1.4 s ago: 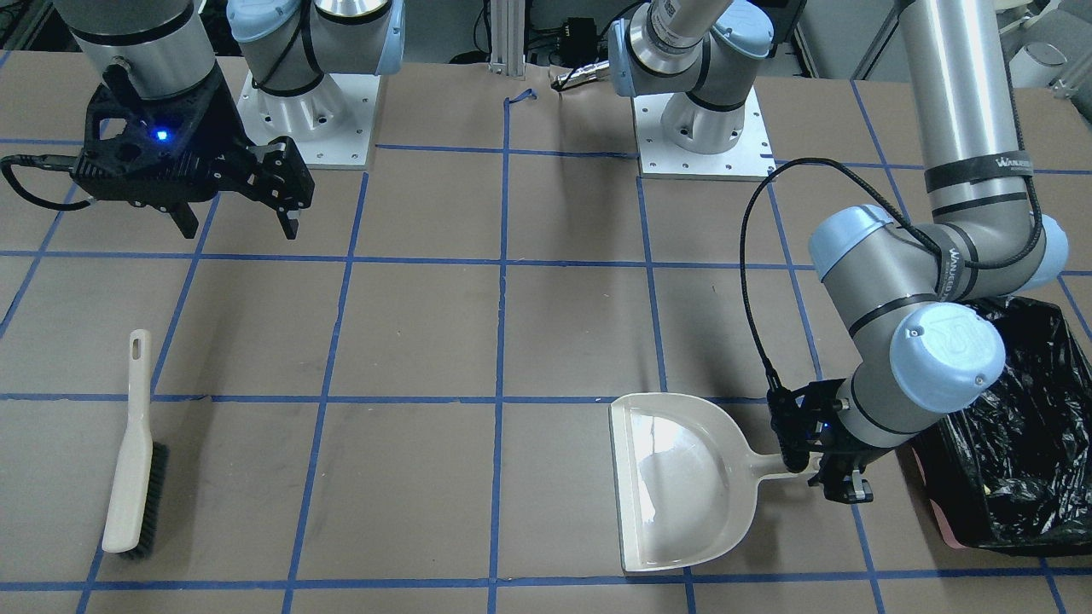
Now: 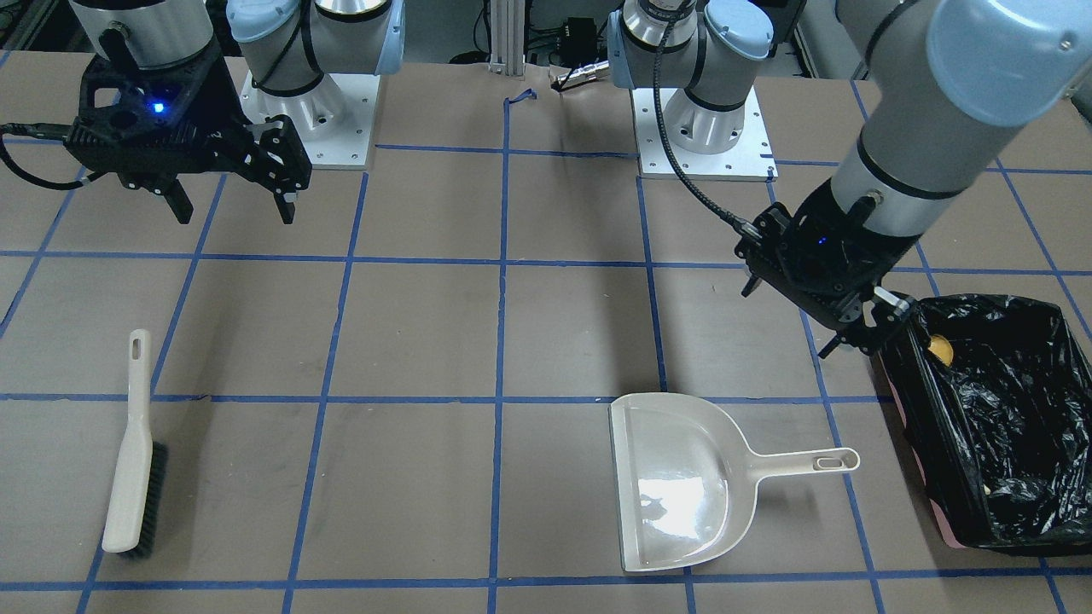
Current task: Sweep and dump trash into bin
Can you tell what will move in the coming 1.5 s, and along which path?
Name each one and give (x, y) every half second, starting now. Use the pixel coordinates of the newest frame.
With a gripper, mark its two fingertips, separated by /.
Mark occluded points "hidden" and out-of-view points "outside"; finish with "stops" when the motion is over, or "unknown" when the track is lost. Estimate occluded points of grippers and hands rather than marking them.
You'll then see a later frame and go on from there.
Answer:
robot's left gripper: (803, 331)/(725, 284) (778, 280)/(694, 257) (799, 246)/(713, 235) (802, 226)/(716, 214)

